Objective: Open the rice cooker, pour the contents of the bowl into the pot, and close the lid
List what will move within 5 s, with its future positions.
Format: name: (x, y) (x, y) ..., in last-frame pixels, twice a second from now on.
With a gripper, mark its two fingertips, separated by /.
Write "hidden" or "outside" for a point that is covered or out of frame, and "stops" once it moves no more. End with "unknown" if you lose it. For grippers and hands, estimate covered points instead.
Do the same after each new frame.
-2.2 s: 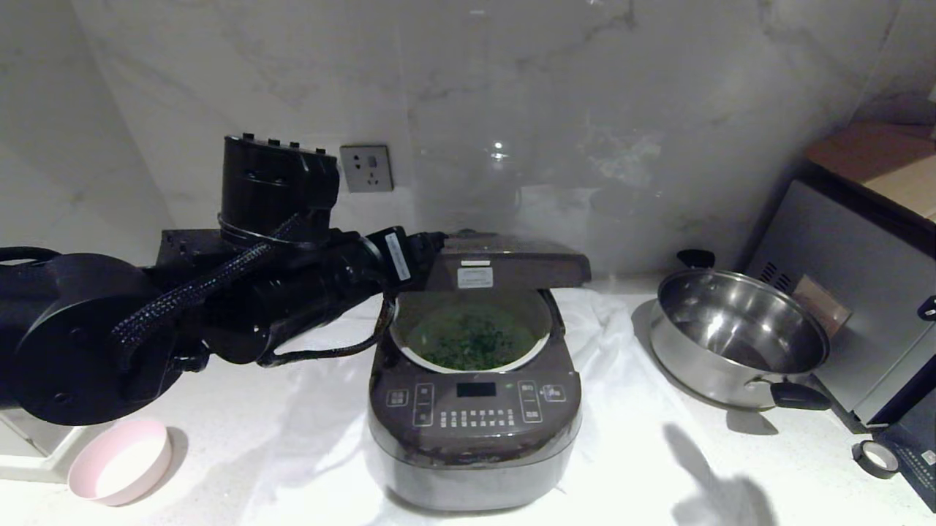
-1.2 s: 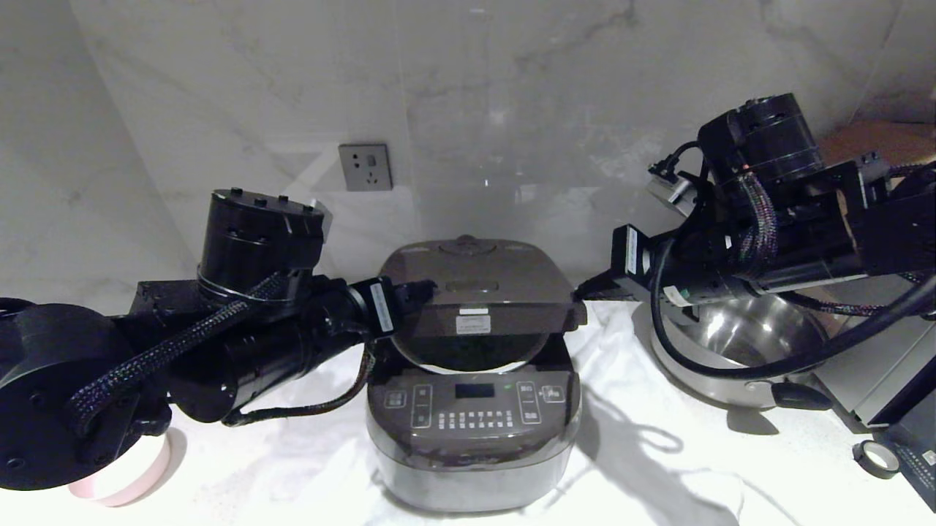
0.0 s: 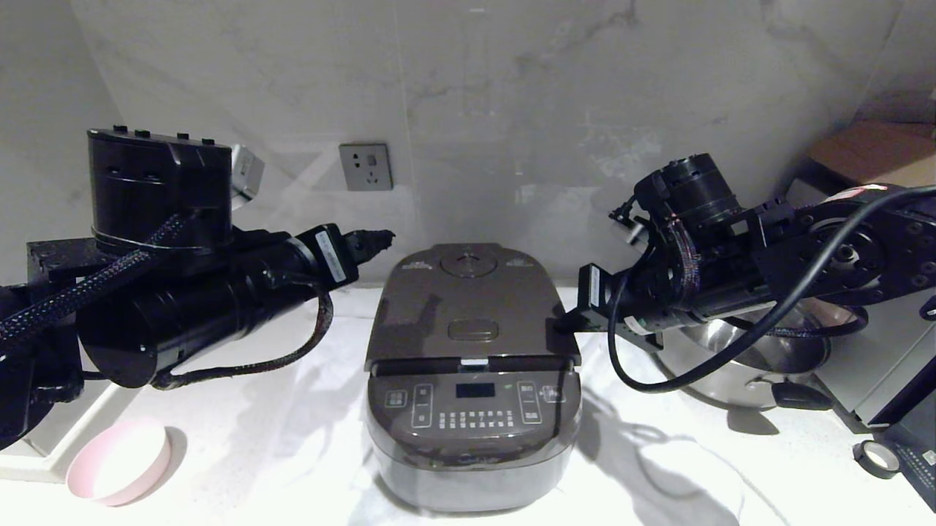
robot's left gripper: (316, 270)/(390, 242) (359, 288)/(377, 283) (399, 354)/(401, 355) (403, 368)/(406, 369) (414, 373)/(416, 374) (421, 384)/(424, 384) (411, 327)/(414, 327) (400, 311)/(402, 311) (357, 324)/(360, 323) (200, 361)/(203, 361) outside
robot's right gripper: (558, 325)/(559, 326) (556, 326)/(557, 327) (553, 330)/(554, 331) (546, 332)/(547, 332) (546, 338)/(548, 338) (550, 338)/(551, 339) (549, 323)/(550, 324) (549, 308)/(550, 309) (574, 300)/(575, 301) (669, 294)/(670, 295) (755, 285)/(756, 285)

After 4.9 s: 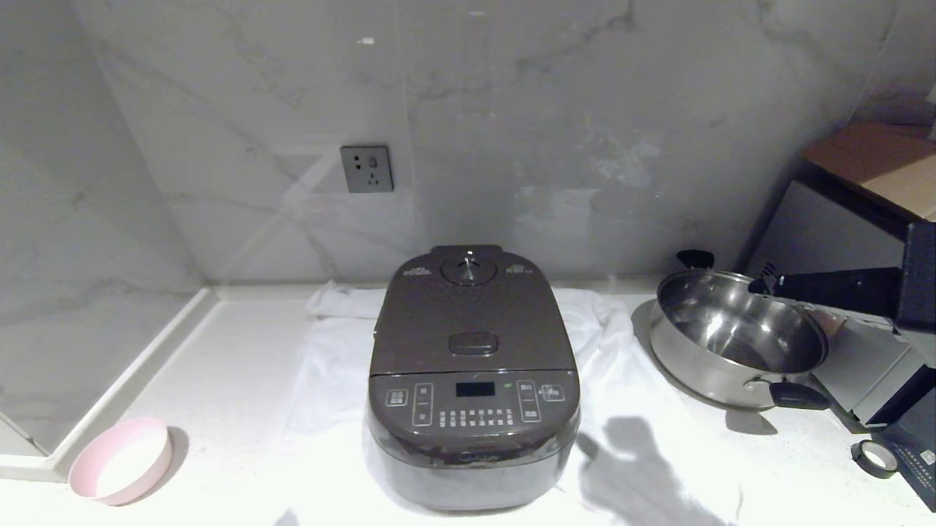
robot's right gripper: (753, 284)/(754, 285) (755, 284)/(756, 285) (724, 269)/(725, 270) (614, 297)/(616, 297) (568, 310)/(569, 310) (525, 370)/(527, 369) (538, 386)/(540, 386) (540, 388)/(541, 387) (541, 393)/(543, 392) (536, 395)/(537, 395) (569, 341)/(571, 341)

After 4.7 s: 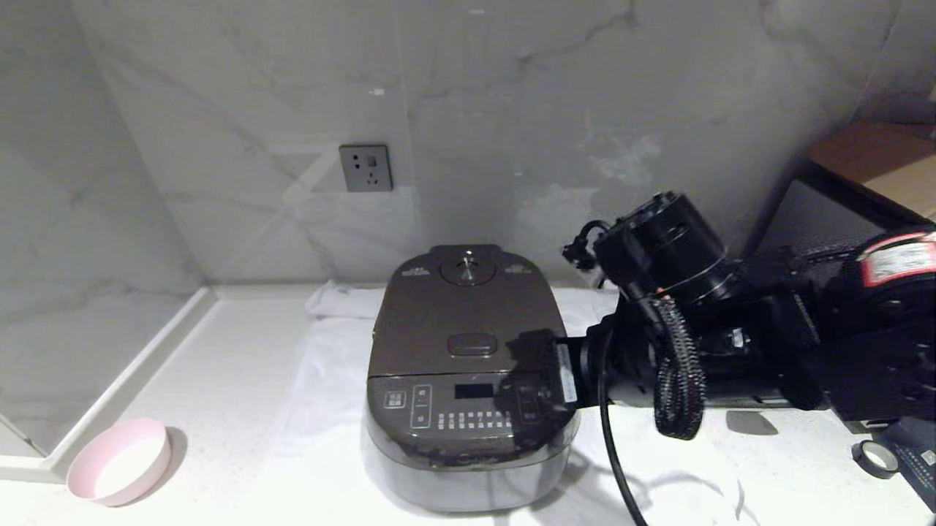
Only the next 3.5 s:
robot's right gripper: (543, 374)/(545, 374) (602, 321)/(604, 321) (793, 258)/(795, 258) outside outside outside outside outside

